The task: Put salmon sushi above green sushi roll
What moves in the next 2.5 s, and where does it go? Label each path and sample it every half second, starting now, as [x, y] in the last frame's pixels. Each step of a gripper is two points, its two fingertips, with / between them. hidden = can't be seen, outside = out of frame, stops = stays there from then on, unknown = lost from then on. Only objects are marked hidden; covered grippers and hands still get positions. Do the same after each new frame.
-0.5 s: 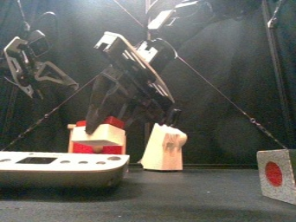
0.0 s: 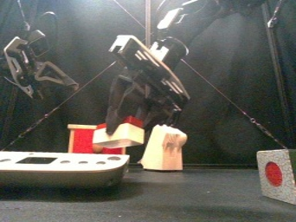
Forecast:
salmon sushi toy: [119, 133] [160, 132] [217, 137] [254, 145] [262, 158] [269, 169]
left gripper: [42, 99]/[77, 87] [43, 97]/[77, 85] [41, 98]/[76, 85] [39, 100]/[75, 87] [37, 101]/[74, 89] [36, 103]/[73, 90]
right gripper: [110, 134]/[132, 130] [151, 133]/[173, 129] [206, 139]/[230, 135] [241, 148]/[266, 143] [249, 159]/[275, 155] [256, 169]/[282, 165]

